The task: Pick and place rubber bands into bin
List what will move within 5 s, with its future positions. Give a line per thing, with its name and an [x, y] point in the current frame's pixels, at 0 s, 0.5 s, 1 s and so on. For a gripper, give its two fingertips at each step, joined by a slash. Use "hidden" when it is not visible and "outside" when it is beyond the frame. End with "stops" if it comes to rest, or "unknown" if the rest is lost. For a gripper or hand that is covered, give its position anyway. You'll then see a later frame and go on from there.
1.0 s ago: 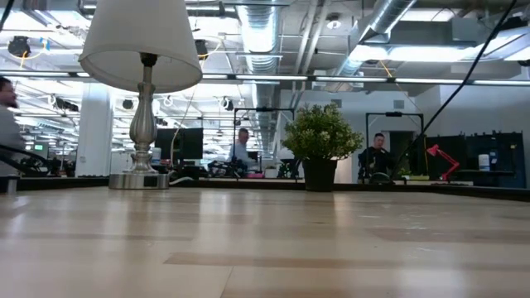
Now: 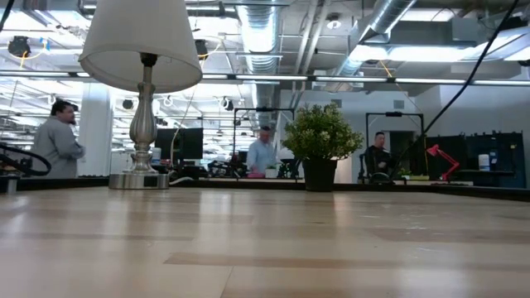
robot's left gripper: outside outside outside outside outside [110, 4]/outside [113, 34]/[98, 22] [112, 49]/[98, 39] stops
robot's right gripper: outside outside outside outside [436, 18]/[429, 26] [443, 37]/[436, 44] stops

